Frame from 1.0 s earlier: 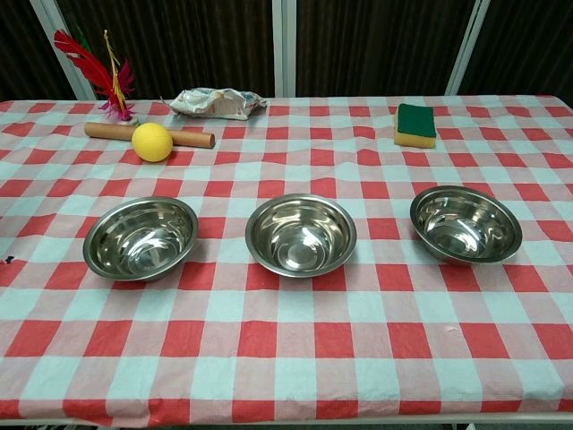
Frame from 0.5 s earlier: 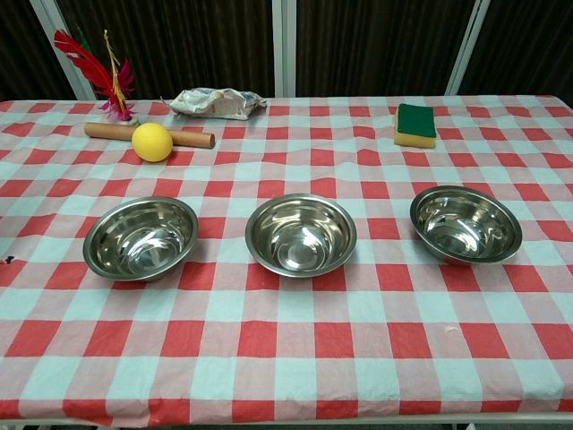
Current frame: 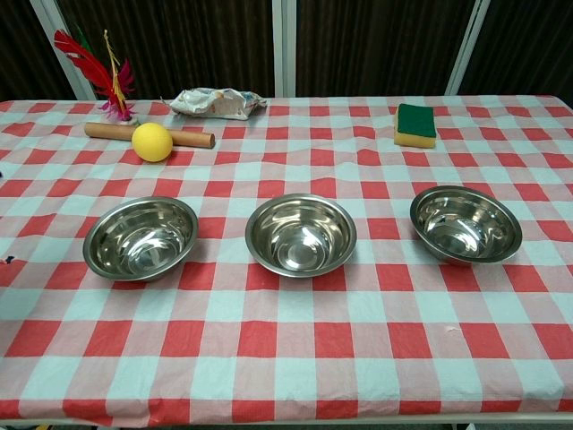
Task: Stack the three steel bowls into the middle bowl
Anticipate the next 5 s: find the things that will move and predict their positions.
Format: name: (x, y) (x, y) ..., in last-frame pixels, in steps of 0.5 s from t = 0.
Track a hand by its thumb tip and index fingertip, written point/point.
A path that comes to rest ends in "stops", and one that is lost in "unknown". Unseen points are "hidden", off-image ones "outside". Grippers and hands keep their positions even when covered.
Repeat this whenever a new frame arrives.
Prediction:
steel bowl: (141, 238) (141, 238) (141, 238) (141, 239) (145, 242) (165, 229) (195, 190) (245, 190) (265, 200) (280, 217) (293, 231)
left robot hand: outside (60, 324)/(125, 246) (96, 309)/(142, 257) (121, 302)/(151, 270) (140, 296)/(152, 280) (150, 283)/(151, 273) (182, 244)/(178, 234) (234, 247)/(232, 235) (258, 258)/(254, 245) (260, 273)/(260, 248) (226, 254)/(231, 216)

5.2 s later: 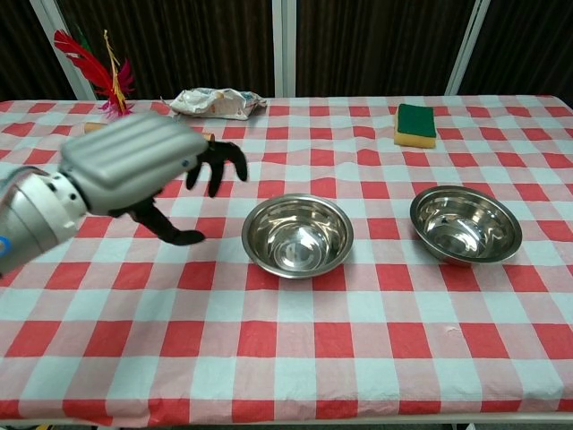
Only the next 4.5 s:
steel bowl: (466, 225) (466, 225) (466, 225) (466, 225) (464, 224) (462, 221) (417, 186) (348, 195) (295, 235) (295, 235)
left robot hand: (203, 237)/(211, 195) (18, 167)/(18, 79) outside outside outside outside outside outside outside outside
right robot hand: outside outside (549, 268)/(489, 203) (506, 278)/(459, 231) (478, 271)/(454, 246) (465, 264)/(461, 251) (419, 235)/(420, 223) (376, 241)/(351, 210) (379, 258)/(314, 197) (457, 192)/(381, 107)

